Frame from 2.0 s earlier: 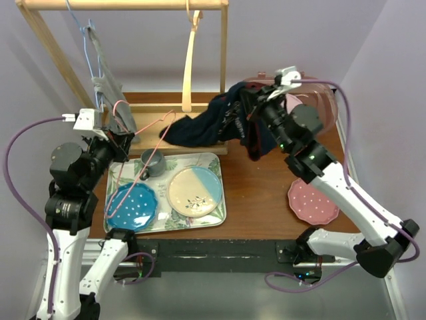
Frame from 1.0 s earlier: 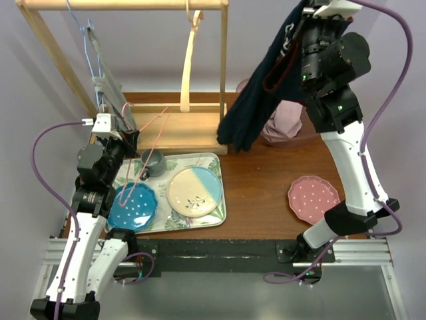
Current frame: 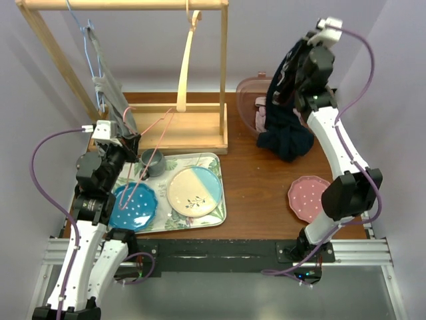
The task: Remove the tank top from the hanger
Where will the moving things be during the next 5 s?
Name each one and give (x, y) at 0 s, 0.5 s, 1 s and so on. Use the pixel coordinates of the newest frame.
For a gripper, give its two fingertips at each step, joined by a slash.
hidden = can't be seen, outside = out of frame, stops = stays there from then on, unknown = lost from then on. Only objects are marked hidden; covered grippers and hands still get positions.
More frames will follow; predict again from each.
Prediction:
navy tank top: (290, 110) (283, 125) (283, 127) (285, 122) (287, 110) stops
pink wire hanger: (142, 149) (142, 149) (142, 149) (142, 149) (142, 147) (142, 142) (136, 110) (132, 66) (143, 52) (147, 56) (146, 56)
robot's left gripper: (138, 134)/(138, 134) (138, 134)/(138, 134) (138, 134)/(138, 134) (138, 134)/(138, 134) (138, 134)/(138, 134) (139, 125)/(139, 125) (132, 88)/(132, 88) (125, 41)/(125, 41) (141, 29)/(141, 29) (115, 51)/(137, 51) (72, 51)/(96, 45)
robot's right gripper: (305, 40)/(308, 40) (281, 96)/(299, 100) (276, 124)/(296, 124) (287, 127)/(288, 127) (285, 91)/(285, 91) (272, 115)/(294, 114) (263, 134)/(286, 132) (259, 140)/(281, 137) (263, 142)/(286, 137) (263, 145)/(285, 140) (263, 147)/(285, 140)

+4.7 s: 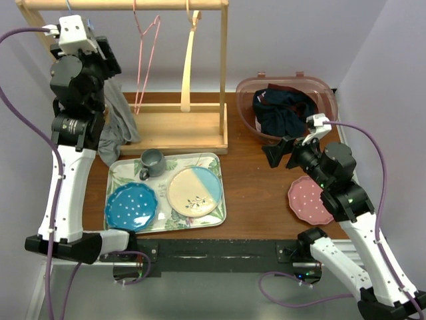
blue wire hanger: (93, 59) (93, 59) (93, 57) (93, 54) (94, 57) (104, 77) (115, 96) (122, 109) (125, 112) stops
grey tank top: (114, 110) (114, 110) (114, 109) (113, 107) (113, 107) (119, 115) (124, 124) (129, 129) (131, 131) stops
robot's left gripper: (83, 51)/(108, 46) (67, 56)/(88, 50) (89, 54)/(92, 53) (88, 38)/(88, 38) (88, 44)/(88, 44) (96, 66)/(96, 66) (105, 93)/(105, 93) (117, 105)/(117, 105) (121, 109)/(121, 109) stops
robot's right gripper: (263, 146)/(285, 140) (264, 147)/(285, 141) (263, 147)/(284, 141) (265, 146)/(287, 140) (263, 145)/(284, 136) (252, 142)/(266, 125) (188, 161)/(196, 133) (135, 166)/(140, 141) (118, 157)/(123, 134) (114, 150)/(114, 150) (100, 171)/(100, 171)

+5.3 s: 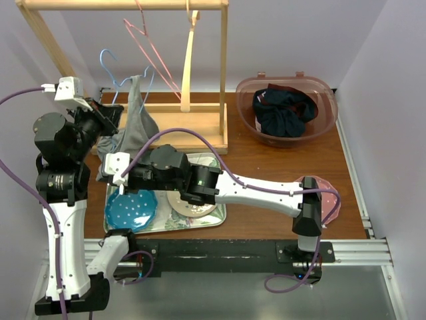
blue wire hanger: (124, 113) (124, 109) (127, 121) (127, 127) (128, 133) (125, 135) (127, 142) (143, 155) (152, 158) (136, 150) (116, 145)
grey tank top: (130, 136) (133, 135) (138, 139) (142, 140) (146, 141) (148, 138) (165, 129) (176, 129) (183, 127) (213, 113) (258, 90)
robot's left gripper: (121, 106)/(121, 106) (120, 102)/(120, 102) (121, 114)/(121, 114) (121, 123)/(121, 123) (123, 128)/(123, 128) (115, 130)/(115, 130) (126, 141)/(126, 141) (141, 152)/(141, 152) (147, 157)/(147, 157) (130, 148)/(130, 148) (113, 142)/(113, 142)
robot's right gripper: (99, 178)/(99, 178) (122, 180)/(122, 180) (145, 138)/(152, 130) (146, 138)/(165, 121) (146, 140)/(167, 127) (162, 128)/(162, 128) (196, 102)/(196, 102) (213, 96)/(213, 96) (220, 90)/(220, 90) (234, 71)/(234, 71) (279, 21)/(279, 21)

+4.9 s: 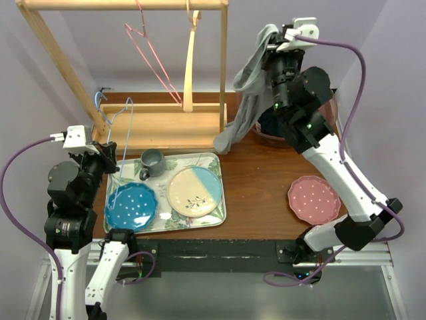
blue wire hanger: (116, 145) (113, 142) (110, 139) (113, 142) (113, 143) (114, 142) (112, 137) (104, 121) (103, 91) (99, 62) (99, 52)
grey tank top: (253, 90) (278, 88) (274, 103) (271, 115) (270, 117) (272, 114) (279, 104) stops
robot's left gripper: (114, 142)/(114, 142) (111, 140)/(111, 140) (106, 138)/(106, 138) (110, 140)/(110, 140) (111, 140)/(111, 140) (111, 140)/(111, 140) (110, 136)/(110, 136) (103, 119)/(103, 119) (103, 88)/(103, 88) (99, 57)/(99, 57) (97, 45)/(97, 45)
robot's right gripper: (273, 27)/(273, 27) outside (293, 40)/(293, 40) (276, 105)/(291, 107) (268, 111)/(289, 112) (276, 116)/(280, 116) (288, 101)/(294, 101) (279, 107)/(300, 107) (274, 126)/(296, 128) (270, 137)/(291, 136) (269, 142)/(290, 141)

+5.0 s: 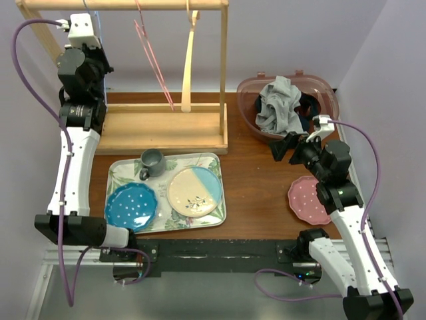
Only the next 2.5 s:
blue wire hanger: (99, 52) (101, 53) (109, 52) (108, 54) stops
robot's left gripper: (97, 45)/(97, 45) (100, 48)/(100, 48) (94, 65)/(123, 63) (125, 118)/(150, 122) (147, 145)/(164, 154) (148, 146)/(165, 155)
robot's right gripper: (269, 142)/(290, 141) (269, 145)/(290, 145) (268, 145)/(288, 146) (270, 146)/(290, 148) (271, 155)/(291, 155) (270, 158)/(289, 157)

